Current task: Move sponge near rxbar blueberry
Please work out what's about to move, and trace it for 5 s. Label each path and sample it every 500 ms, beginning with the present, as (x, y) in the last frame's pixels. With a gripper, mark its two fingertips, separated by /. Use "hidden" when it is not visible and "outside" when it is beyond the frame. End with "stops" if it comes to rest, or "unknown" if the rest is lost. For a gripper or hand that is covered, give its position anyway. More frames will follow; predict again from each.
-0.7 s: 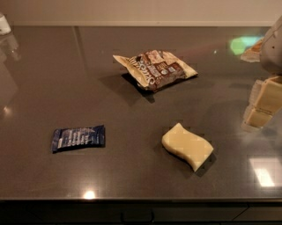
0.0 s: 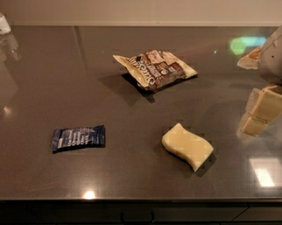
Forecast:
yellow sponge: (188, 146) (188, 146) (188, 146) (187, 146) (186, 145) (185, 144) (180, 140) (170, 134) (151, 130) (133, 130) (119, 131)
robot gripper: (238, 65)/(243, 137) (224, 79)/(227, 151) (209, 94)/(211, 166) (197, 107)/(198, 174) (191, 116)/(192, 169) (185, 124)/(185, 164) (179, 127)/(180, 155) (169, 125)/(172, 145) (150, 122)/(152, 141) (132, 121)/(134, 140) (118, 122)/(120, 141)

